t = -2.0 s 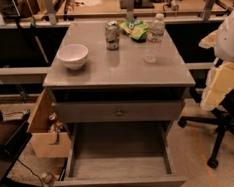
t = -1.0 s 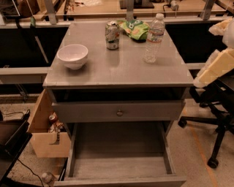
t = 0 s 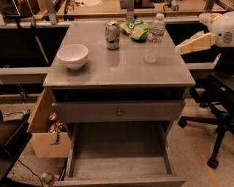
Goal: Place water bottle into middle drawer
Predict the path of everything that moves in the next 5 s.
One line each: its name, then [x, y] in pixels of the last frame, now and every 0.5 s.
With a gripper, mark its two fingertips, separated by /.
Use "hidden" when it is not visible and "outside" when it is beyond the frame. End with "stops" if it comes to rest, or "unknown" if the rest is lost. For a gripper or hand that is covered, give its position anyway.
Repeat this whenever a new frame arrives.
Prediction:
white robot gripper with yellow fingers: [177, 50]/[200, 18] [174, 49]/[198, 19] [172, 47]/[195, 21] [167, 46]/[187, 24] [161, 47]/[180, 28] [155, 47]/[172, 30] [150, 45]/[165, 29] [147, 39]/[156, 30] [146, 37]/[151, 30] [145, 36]/[150, 30] [144, 34]/[150, 28]

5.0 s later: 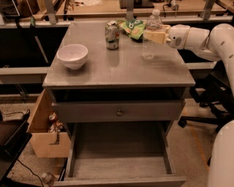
clear plastic water bottle: [152, 35] [161, 40] [171, 44] [174, 62] [167, 105] [161, 110] [145, 124] [125, 135] [113, 142] [106, 147] [99, 152]
white robot gripper with yellow fingers: [144, 34]/[150, 28] [153, 40]/[159, 32] [161, 47]/[168, 35] [164, 65]/[172, 52] [159, 109]/[163, 95] [153, 113]/[158, 100] [137, 127]/[141, 114] [119, 139]/[123, 127] [107, 146]/[110, 135] [100, 151]/[103, 140] [94, 156]/[96, 145]

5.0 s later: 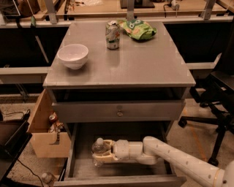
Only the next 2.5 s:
white robot gripper with yellow fingers: [94, 156]/[96, 145] [93, 157]/[95, 147] [94, 157]/[97, 147] [95, 157]/[98, 147] [95, 157]/[98, 147] [95, 160]/[102, 145]

